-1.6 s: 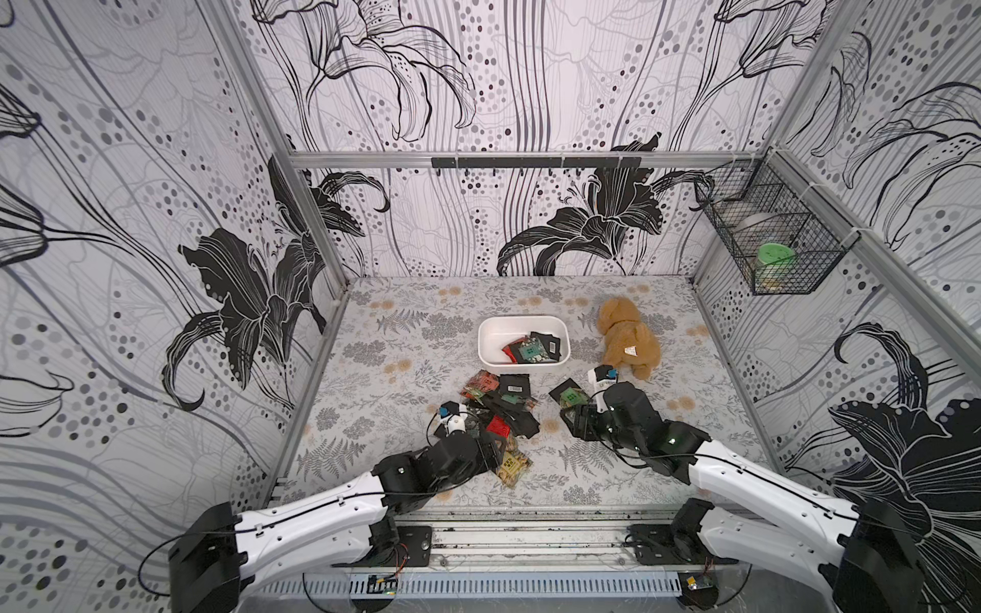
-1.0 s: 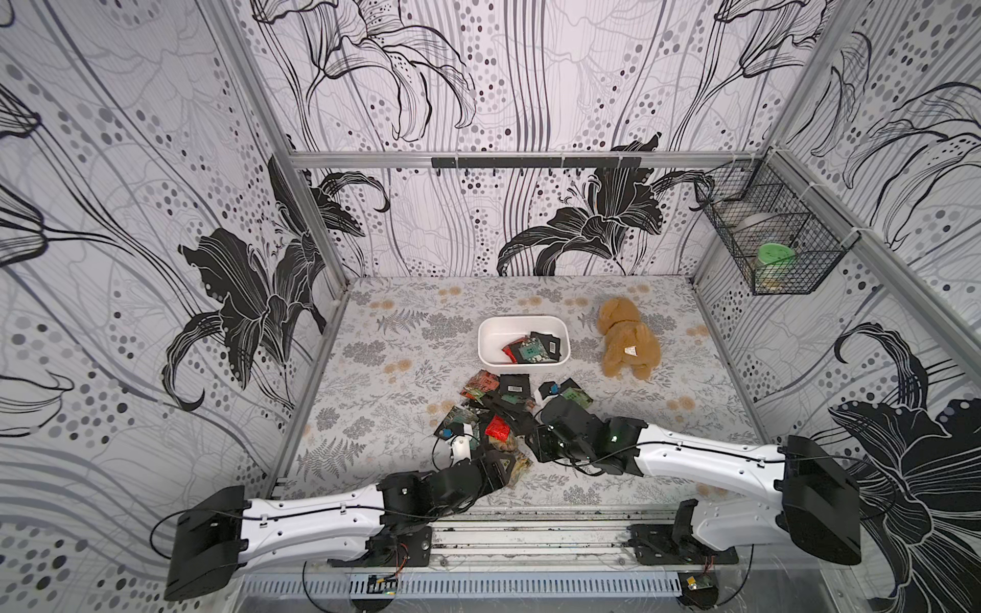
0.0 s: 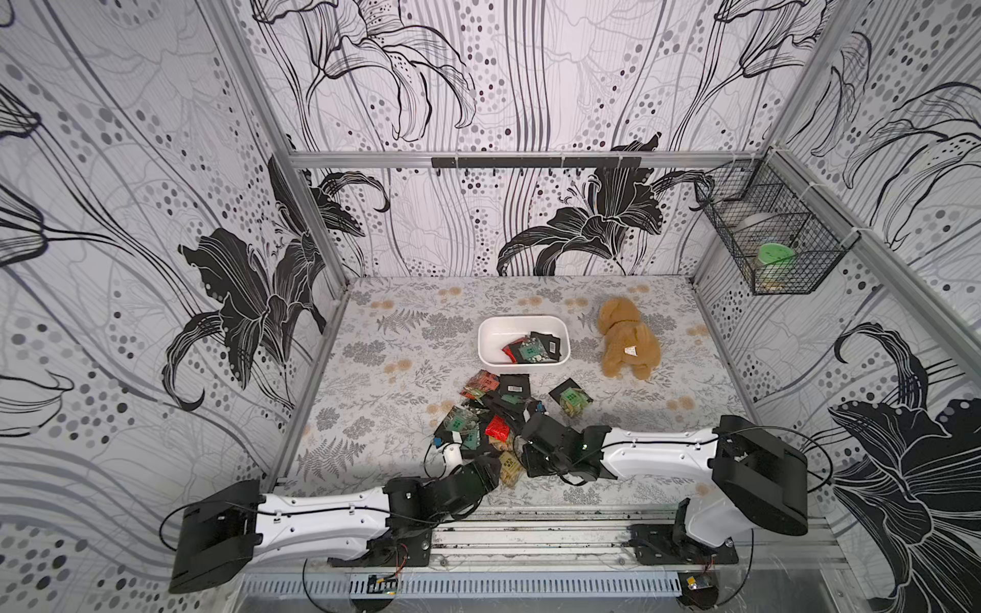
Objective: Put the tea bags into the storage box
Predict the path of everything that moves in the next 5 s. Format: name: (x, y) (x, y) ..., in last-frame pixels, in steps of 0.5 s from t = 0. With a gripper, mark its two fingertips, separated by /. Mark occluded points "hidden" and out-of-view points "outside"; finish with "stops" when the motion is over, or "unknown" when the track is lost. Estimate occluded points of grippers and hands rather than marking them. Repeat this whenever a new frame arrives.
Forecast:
yellow-label tea bag: (509, 466) (508, 466) (508, 466) (507, 466) (507, 466) (506, 467) (508, 459) (520, 414) (529, 379) hidden hidden
robot's left gripper: (481, 476)/(499, 467) (484, 477)/(499, 469) (491, 476)/(503, 468) (500, 475)/(510, 467) (504, 474)/(511, 469) (505, 475)/(506, 474) (504, 480)/(505, 480) (508, 470)/(509, 469) (527, 372)/(528, 372) (523, 336)/(524, 335) (490, 335)/(517, 327)
robot's right gripper: (523, 460)/(531, 458) (524, 461)/(531, 460) (524, 462)/(531, 460) (523, 462)/(529, 460) (522, 463)/(529, 461) (526, 463)/(533, 461) (543, 448)/(557, 444) (569, 401)/(583, 399) (574, 406)/(596, 402) stops

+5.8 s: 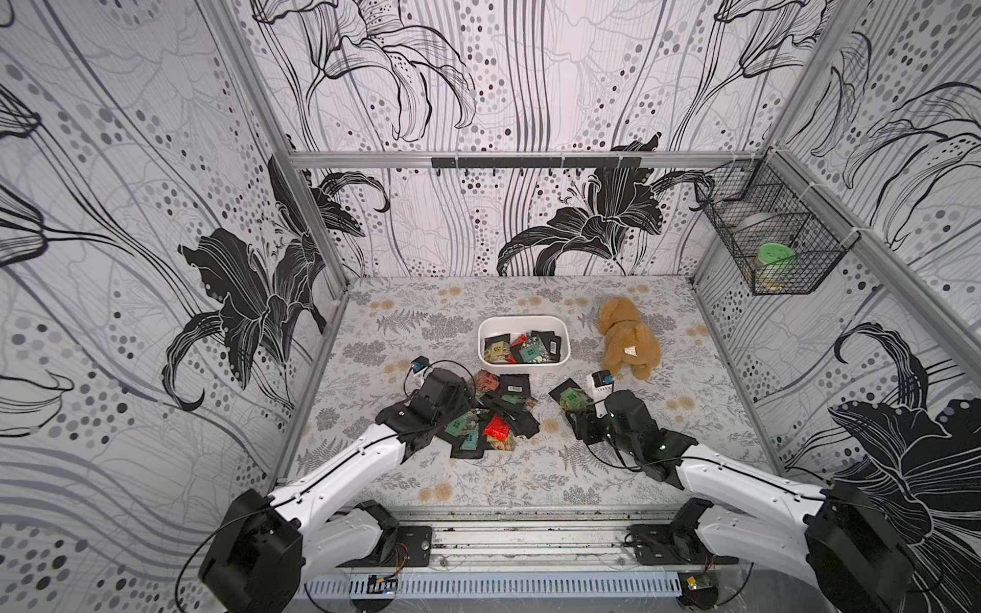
robot's left gripper: (446, 404)/(471, 390) (431, 435)/(449, 418) (429, 445)/(441, 428) (436, 448)/(446, 430) (439, 449)/(448, 433) (439, 450)/(448, 434) (438, 448)/(447, 432) (440, 447)/(448, 433) (449, 440)/(454, 429) (451, 437)/(454, 430) (452, 432)/(453, 432)
robot's right gripper: (566, 414)/(587, 409) (516, 387)/(528, 382) (455, 394)/(457, 393) (462, 403)/(463, 402) (463, 404)/(464, 404) (465, 407)/(467, 406) (458, 413)/(459, 412) stops

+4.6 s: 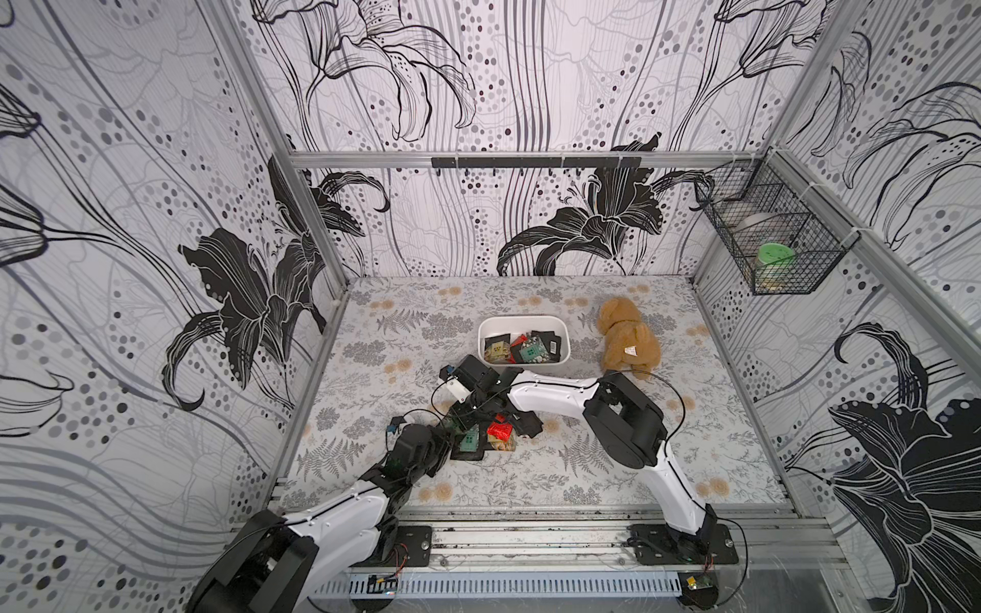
green-label tea bag: (452, 426) (450, 424) (440, 399) (470, 379) (507, 362) (537, 348) stops
robot's left gripper: (451, 437)/(454, 431) (452, 432)/(452, 431) (439, 406)/(439, 405) (477, 355)/(478, 355) (536, 331)/(536, 331) (516, 338)/(528, 334) (485, 333)/(509, 324) (530, 410)/(551, 401) (544, 403)/(562, 394) stops
robot's right gripper: (455, 418)/(456, 417) (465, 415)/(466, 414) (563, 380)/(571, 377) (582, 389)/(597, 388) (593, 387)/(604, 389) (584, 388)/(603, 390) (573, 395)/(590, 394) (579, 393)/(587, 393) stops

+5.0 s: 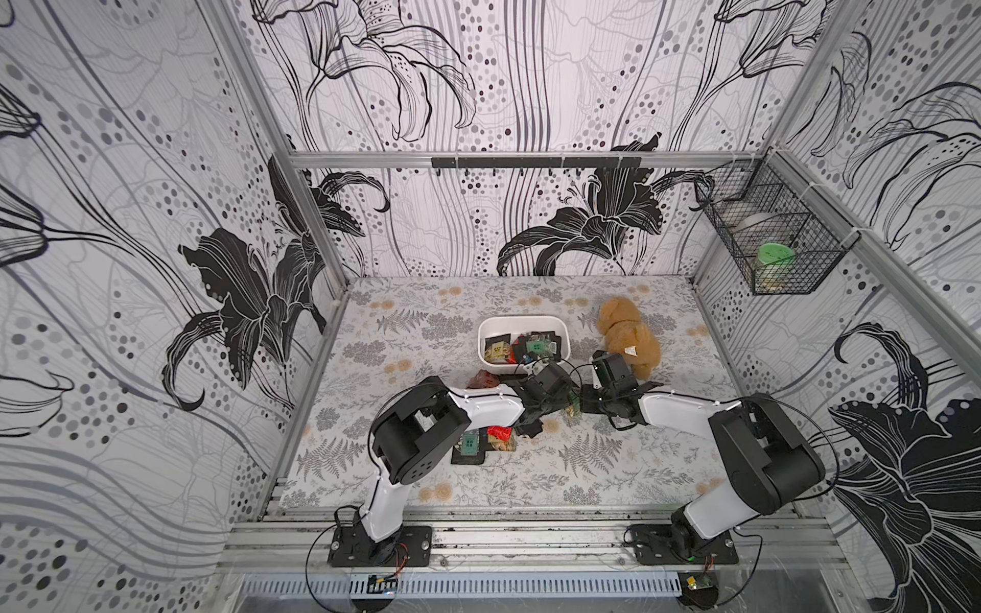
lime-label tea bag: (569, 398) (569, 398) (569, 398) (569, 398) (570, 398) hidden hidden hidden hidden (546, 346) (546, 346)
robot's left gripper: (543, 398)/(563, 390) (546, 396)/(564, 389) (555, 398)/(568, 391) (561, 399)/(570, 395) (566, 400)/(567, 400) (560, 402)/(561, 401) (541, 343)/(542, 343) (522, 343)/(533, 339) (494, 351)/(514, 343) (457, 416)/(476, 406) (436, 441)/(454, 428)
robot's right gripper: (583, 399)/(585, 399) (582, 398)/(584, 399) (581, 398)/(583, 398) (579, 397)/(581, 398) (581, 400)/(582, 400) (598, 386)/(602, 387) (592, 385)/(601, 385) (586, 388)/(599, 387) (571, 396)/(583, 393) (508, 425)/(517, 418) (474, 441)/(477, 439)

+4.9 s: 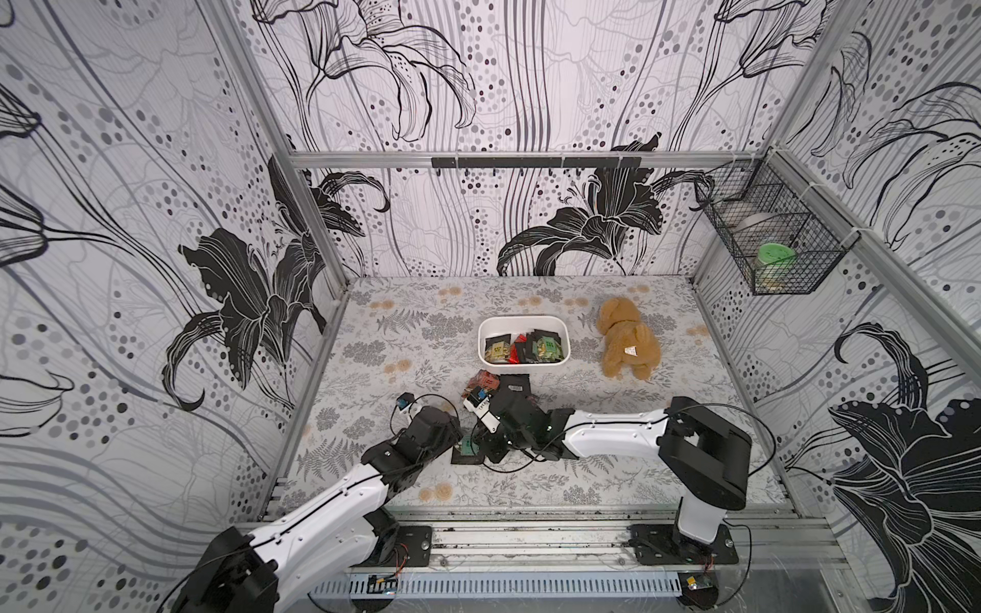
teal-label tea bag: (469, 446) (469, 446) (468, 443) (468, 442) (468, 441) (468, 440) (459, 432) (465, 405) (481, 371) hidden (538, 333)
robot's left gripper: (439, 435)/(458, 422) (440, 445)/(457, 432) (450, 446)/(464, 435) (458, 441)/(468, 434) (464, 443)/(471, 438) (468, 443)/(469, 443) (454, 445)/(455, 444) (447, 414)/(447, 414) (495, 343)/(496, 343) (518, 323)/(519, 323) (487, 327)/(513, 320)
robot's right gripper: (474, 439)/(477, 436) (479, 443)/(480, 442) (477, 440)/(478, 440) (477, 440)/(478, 439) (477, 440)/(478, 439) (477, 440)/(478, 439) (496, 433)/(497, 432) (558, 390)/(566, 389) (560, 385)/(577, 385) (552, 387)/(567, 384) (551, 388)/(567, 385)

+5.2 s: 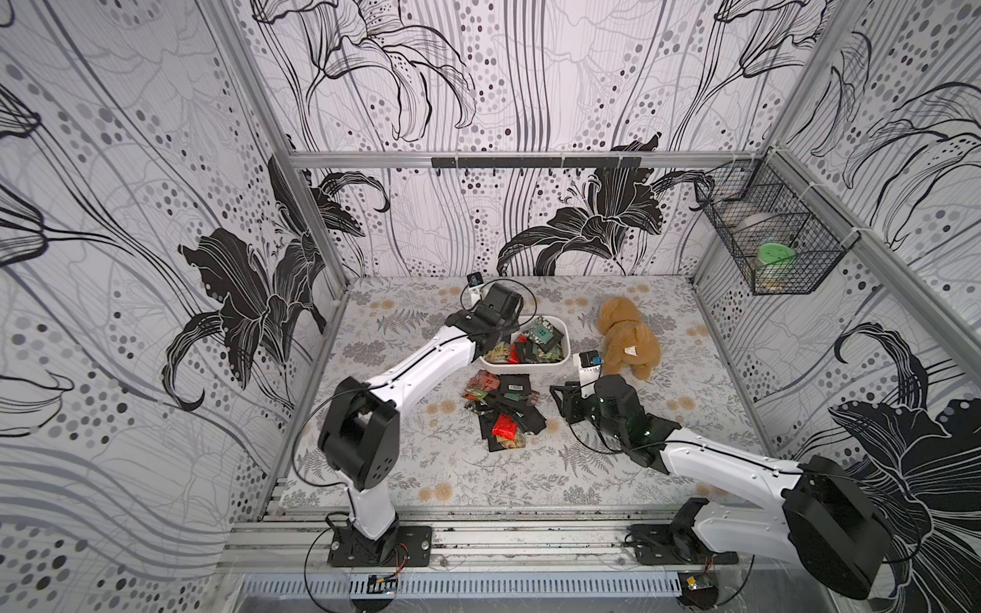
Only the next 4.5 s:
red tea bag: (504, 428) (504, 428) (504, 428) (507, 429) (509, 431) (509, 431) (510, 430) (506, 428) (494, 426) (491, 391)
robot's left gripper: (473, 322)/(502, 313) (472, 393)/(498, 383) (479, 425)/(495, 419) (490, 421)/(504, 418) (497, 423)/(509, 421) (500, 423)/(512, 421) (503, 424)/(510, 423) (506, 428)/(506, 428) (494, 428)/(494, 428) (481, 393)/(481, 393)
robot's right gripper: (550, 389)/(566, 385) (534, 403)/(547, 398) (517, 413)/(524, 410) (524, 414)/(528, 413) (525, 415)/(528, 414) (524, 417)/(527, 416) (523, 417)/(525, 417) (521, 419)/(523, 418) (530, 409)/(533, 408) (558, 394)/(571, 393)

